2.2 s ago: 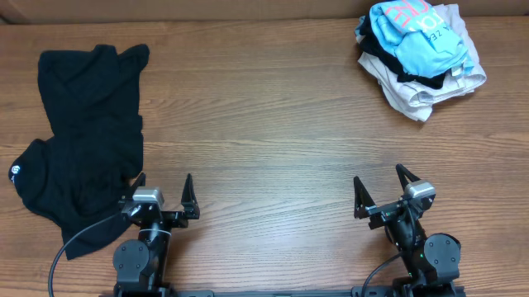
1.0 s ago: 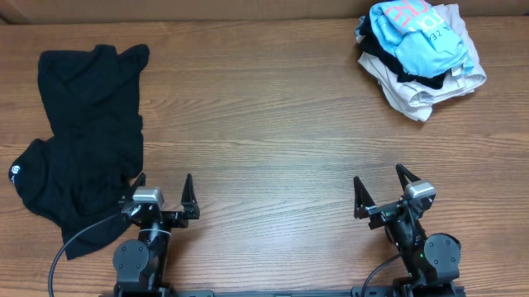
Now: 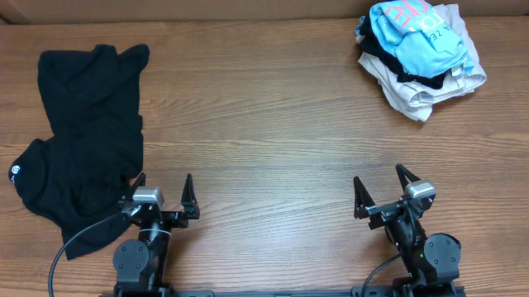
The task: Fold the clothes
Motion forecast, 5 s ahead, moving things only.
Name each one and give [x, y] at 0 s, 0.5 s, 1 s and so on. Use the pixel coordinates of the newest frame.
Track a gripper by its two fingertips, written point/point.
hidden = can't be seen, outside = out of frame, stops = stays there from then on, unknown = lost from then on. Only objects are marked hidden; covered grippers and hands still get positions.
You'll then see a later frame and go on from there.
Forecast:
robot's left gripper: [145, 174]/[189, 175] [145, 174]/[189, 175] [145, 174]/[189, 175] [146, 174]/[189, 175] [145, 174]/[189, 175] [145, 174]/[189, 175] [145, 174]/[189, 175] [144, 171]/[188, 172] [129, 165]/[178, 168] [130, 138]/[181, 138] [140, 129]/[184, 127]
robot's right gripper: [356, 178]/[397, 166] [356, 178]/[397, 166] [356, 178]/[397, 166] [356, 178]/[397, 166] [356, 178]/[397, 166] [356, 178]/[397, 166] [360, 176]/[401, 166] [363, 172]/[404, 162] [385, 174]/[433, 161] [385, 145]/[436, 137] [347, 123]/[387, 118]

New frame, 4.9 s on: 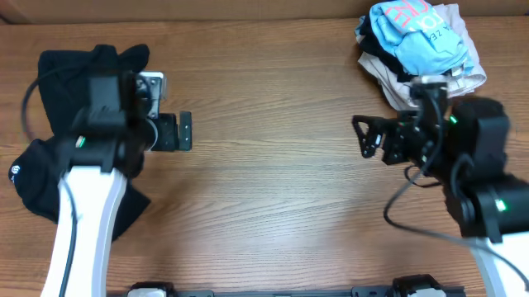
black t-shirt: [87, 148] [87, 148] [87, 148] [87, 148] [93, 147] [172, 124] [220, 134] [220, 134] [214, 133] [225, 132] [261, 129]
robot's left gripper: [144, 125]/[189, 126] [99, 126]/[138, 116] [129, 129]/[142, 127] [136, 127]/[145, 125] [171, 119]/[171, 119] [298, 126]/[298, 126] [312, 108]/[342, 131] [181, 58]/[222, 61] [145, 74]/[185, 71] [143, 74]/[184, 73] [138, 78]/[179, 77]
robot's right gripper: [353, 121]/[395, 115] [336, 130]/[370, 129] [336, 132]/[366, 132] [336, 132]/[366, 132] [338, 132]/[364, 132] [364, 120]/[389, 124] [398, 115]/[428, 125] [303, 154]/[333, 151] [273, 186]/[303, 178] [296, 177]/[327, 174] [358, 160]/[390, 173]

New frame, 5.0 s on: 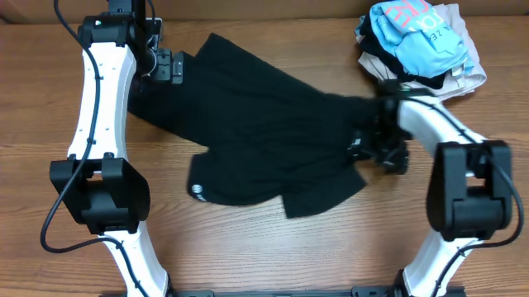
robot's left gripper: [138, 78]/[179, 77] [135, 93]/[174, 92] [130, 117]/[151, 111] [138, 120]/[146, 117] [142, 121]/[142, 121] [142, 138]/[143, 138] [122, 103]/[122, 103] [120, 107]/[121, 107] [120, 106]/[120, 106] [120, 106]/[120, 106] [120, 110]/[120, 110]
robot's right gripper: [358, 160]/[390, 173] [344, 131]/[377, 138] [285, 151]/[317, 144] [256, 172]/[286, 160] [256, 204]/[283, 189] [292, 194]/[305, 192] [312, 196]/[321, 197] [355, 173]/[367, 179] [272, 184]/[296, 175] [259, 222]/[284, 200] [275, 213]/[275, 213]

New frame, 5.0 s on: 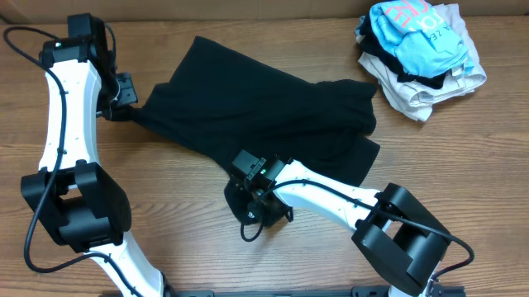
black t-shirt: [266, 123] [245, 114] [226, 114] [219, 126] [232, 93] [235, 19] [236, 85] [235, 103] [243, 126] [240, 121] [237, 111]
robot's left gripper: [120, 110]/[120, 110] [88, 72]/[88, 72] [38, 55]/[38, 55] outside outside outside [112, 97]/[112, 97] [130, 139]/[130, 139] [146, 207]/[146, 207] [139, 180]/[140, 180] [126, 133]/[126, 133]
robot's right gripper: [275, 213]/[275, 213] [329, 134]/[329, 134] [420, 74]/[420, 74] [464, 83]/[464, 83] outside outside [347, 82]/[347, 82] [337, 143]/[337, 143] [351, 190]/[351, 190] [337, 146]/[337, 146] [320, 109]/[320, 109]

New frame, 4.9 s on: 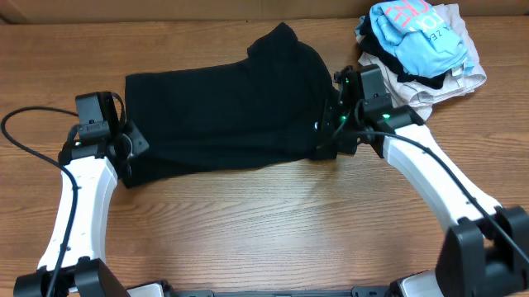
black t-shirt: [236, 111] [240, 109] [240, 109] [240, 108] [242, 110] [253, 119] [253, 143] [246, 153] stops
robot's left gripper: [128, 143]/[128, 143] [129, 130]/[141, 123] [117, 158]/[149, 142] [135, 176]/[163, 161] [138, 165]/[164, 154] [134, 168]/[164, 157] [131, 212]/[158, 198] [114, 206]/[152, 185] [97, 121]/[139, 106] [115, 122]/[149, 111] [124, 133]/[154, 123]
robot's right gripper: [321, 114]/[322, 114] [306, 103]/[323, 105] [317, 123]/[346, 128] [322, 146]/[344, 149] [330, 146]/[347, 149] [347, 170]/[364, 177] [357, 191]/[376, 200] [360, 165]/[392, 175] [332, 51]/[366, 47] [298, 59]/[326, 51] [289, 67]/[314, 61]

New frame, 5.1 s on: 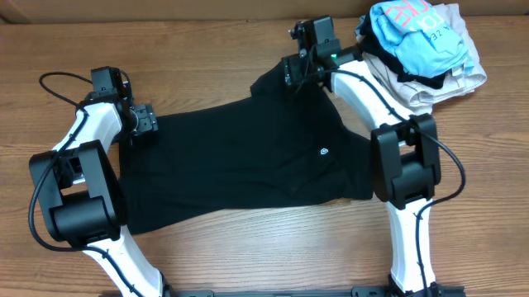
black t-shirt: [245, 155] [245, 155] [245, 155] [245, 159] [245, 163] [245, 170] [245, 174] [246, 177] stops
robot's left gripper: [126, 132]/[151, 124] [139, 131]/[139, 131] [139, 131]/[139, 131] [139, 134]/[139, 134] [137, 140]/[137, 140] [135, 151]/[135, 151] [131, 165]/[132, 165] [111, 165]/[139, 159] [87, 133]/[127, 123] [117, 170]/[153, 160] [120, 188]/[150, 179]
robot's right gripper: [286, 69]/[311, 62] [271, 75]/[296, 69] [278, 66]/[301, 62] [292, 68]/[292, 68] [323, 70]/[323, 71] [327, 111]/[327, 111] [332, 156]/[332, 156] [329, 157]/[351, 157] [354, 147]/[394, 147] [346, 165]/[384, 166] [341, 164]/[378, 164]

